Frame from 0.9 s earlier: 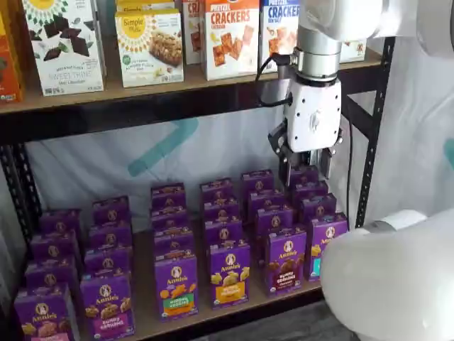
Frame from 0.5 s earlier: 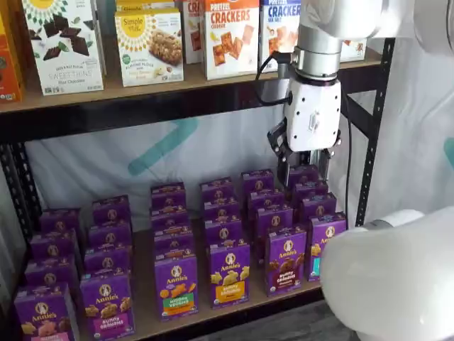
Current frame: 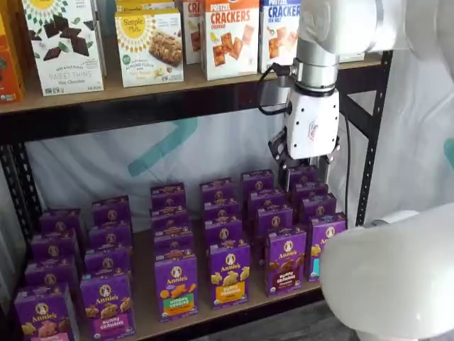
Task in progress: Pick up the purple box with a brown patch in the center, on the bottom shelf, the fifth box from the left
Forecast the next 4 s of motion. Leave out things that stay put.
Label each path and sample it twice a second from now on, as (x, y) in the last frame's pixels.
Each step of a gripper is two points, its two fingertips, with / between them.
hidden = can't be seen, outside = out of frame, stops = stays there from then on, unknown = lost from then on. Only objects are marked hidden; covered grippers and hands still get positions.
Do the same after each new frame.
white two-finger gripper: (286, 193)/(324, 185) (285, 205)/(323, 196) (280, 220)/(317, 212) (273, 238)/(306, 231) (267, 247)/(299, 240) (267, 245)/(297, 239) (271, 244)/(299, 237) (271, 241)/(298, 235) (273, 239)/(299, 234)

